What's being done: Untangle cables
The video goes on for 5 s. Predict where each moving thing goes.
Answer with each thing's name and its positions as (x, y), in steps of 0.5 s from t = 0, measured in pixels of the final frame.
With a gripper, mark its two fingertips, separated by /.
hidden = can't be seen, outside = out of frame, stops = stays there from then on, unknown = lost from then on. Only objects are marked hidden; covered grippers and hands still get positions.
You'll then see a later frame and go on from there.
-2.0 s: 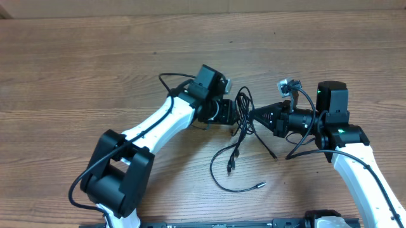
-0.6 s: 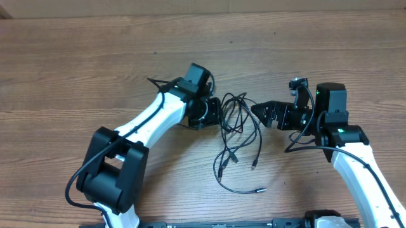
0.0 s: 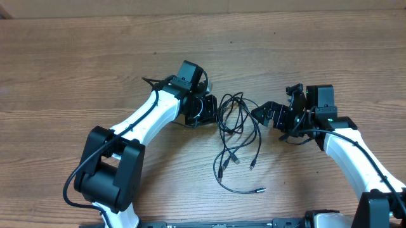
black cable with silver plugs: (233, 144) (234, 144) (234, 144) (233, 145) (232, 145) (231, 145) (231, 145) (230, 144) (230, 138) (224, 121) (221, 111)
long black USB cable: (237, 125) (238, 125) (237, 125) (234, 126) (231, 127) (229, 128) (229, 127) (227, 126) (225, 120) (220, 102) (218, 93)
robot's left gripper: (219, 119)/(219, 119) (226, 117)/(226, 117) (220, 120)/(220, 120) (206, 112)/(221, 105) (200, 115)/(220, 109) (192, 113)/(217, 114) (191, 120)/(213, 121) (203, 119)/(204, 119) (203, 107)/(203, 107) (195, 88)/(195, 88) (198, 89)/(198, 89)
robot's right gripper: (253, 113)/(273, 121) (254, 113)/(274, 120) (255, 112)/(276, 120) (255, 112)/(276, 120) (255, 112)/(276, 120) (255, 112)/(276, 119) (255, 112)/(276, 120) (255, 112)/(276, 120) (244, 112)/(258, 118) (243, 100)/(246, 108) (237, 96)/(240, 114)

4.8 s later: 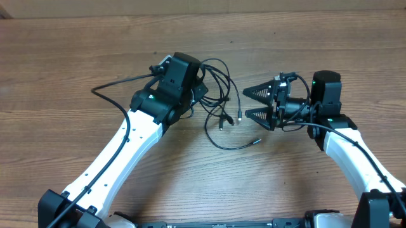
black cable with silver plugs: (221, 111) (221, 112) (222, 114) (224, 113) (228, 117) (229, 120) (226, 120) (189, 115) (166, 112) (172, 113) (174, 115)
long black USB cable: (217, 92) (219, 94) (220, 96) (223, 96) (224, 101) (224, 103) (210, 104) (174, 103) (154, 102) (162, 103) (166, 107)
robot's left gripper: (195, 88)/(196, 88) (202, 91)/(202, 91) (207, 93)/(207, 93) (209, 95)/(209, 95) (210, 96)/(210, 95) (203, 92)/(203, 92) (171, 74)/(171, 74) (137, 69)/(137, 69) (131, 64)/(131, 64) (138, 66)/(138, 66) (149, 71)/(149, 71)
robot's right gripper: (244, 94)/(245, 112) (225, 103)/(229, 115) (224, 104)/(227, 111) (229, 107)/(229, 108) (233, 117)/(233, 117) (242, 126)/(242, 126) (246, 126)/(246, 126) (239, 115)/(258, 134) (228, 113)/(248, 120) (203, 131)/(215, 111) (188, 130)/(203, 105)

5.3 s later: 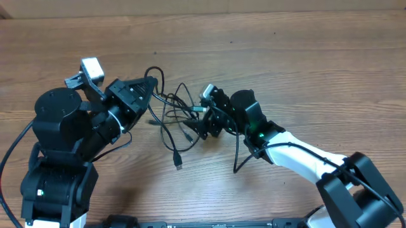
black cable with silver plugs: (176, 117) (181, 123) (187, 129) (214, 101) (219, 100) (212, 113) (206, 125) (203, 130) (199, 117) (205, 104) (215, 102)
long black USB cable: (169, 113) (174, 121) (178, 130) (209, 114) (209, 108) (201, 116) (195, 121) (191, 120) (171, 113) (160, 98) (152, 96)
robot's left gripper: (152, 80)/(153, 80) (153, 81)/(153, 81) (141, 105)/(150, 89) (140, 108)/(150, 94) (165, 89)/(191, 87) (179, 85)/(211, 94) (169, 86)/(202, 89) (140, 86)/(174, 86) (135, 76)/(146, 75) (105, 55)/(107, 55) (87, 57)/(93, 55)
robot's right gripper: (185, 119)/(200, 97) (195, 116)/(197, 114) (208, 117)/(209, 117) (246, 88)/(246, 88) (249, 82)/(249, 82) (240, 92)/(240, 92) (237, 98)/(237, 98) (238, 98)/(238, 98) (249, 94)/(249, 94) (266, 95)/(266, 95) (300, 108)/(300, 108)

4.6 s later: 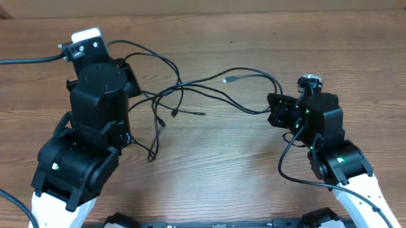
black cable with silver plugs: (206, 101) (217, 102) (225, 103) (228, 114) (193, 122) (188, 126) (184, 130) stops
long black USB cable: (159, 95) (151, 96) (141, 96) (127, 98) (143, 101) (142, 111) (141, 119) stops
robot's left gripper: (101, 55)/(104, 54) (81, 58)/(88, 56) (31, 74)/(40, 67) outside/(17, 71) (45, 66)/(58, 58) (96, 58)/(139, 48) (123, 66)/(161, 61) (138, 75)/(171, 73) (136, 80)/(168, 77) stops
robot's right gripper: (271, 97)/(271, 97) (308, 111)/(308, 111) (320, 113)/(320, 113) (311, 109)/(314, 111) (276, 100)/(307, 111) (260, 104)/(290, 108) stops

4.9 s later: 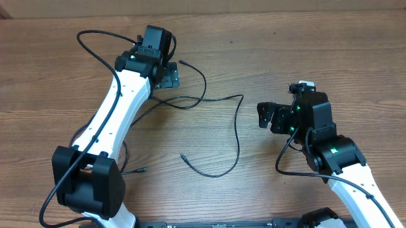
black cable with silver plugs: (184, 130) (184, 130) (184, 130) (184, 130) (184, 130) (184, 130) (184, 130) (190, 127) (246, 102) (297, 80) (308, 78)
long black USB cable: (141, 119) (141, 119) (141, 119) (141, 119) (141, 119) (141, 119) (141, 119) (141, 119) (144, 122) (148, 125) (157, 125)
robot's right gripper: (260, 106)/(290, 110) (259, 97)/(289, 100) (259, 92)/(289, 95) (259, 102)/(289, 103) (248, 111)/(275, 111) (232, 117)/(255, 116) (222, 127)/(228, 126) (244, 117)/(244, 117) (348, 40)/(348, 40) outside outside

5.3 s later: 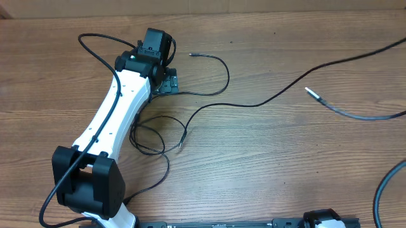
black cable with silver plugs: (317, 85) (299, 73) (319, 50) (363, 68) (362, 108) (363, 111) (365, 114) stops
robot's left gripper: (136, 87)/(167, 84) (136, 87)/(167, 84) (136, 87)/(167, 84) (136, 87)/(167, 84) (136, 87)/(167, 84) (136, 87)/(167, 84) (136, 87)/(167, 84) (136, 87)/(167, 84) (136, 87)/(167, 84) (136, 87)/(167, 84) (128, 93)/(160, 92)
robot's right gripper: outside outside outside outside outside outside outside (386, 42)/outside (318, 53)/(337, 69) (244, 87)/(267, 92) (214, 105)/(240, 104)

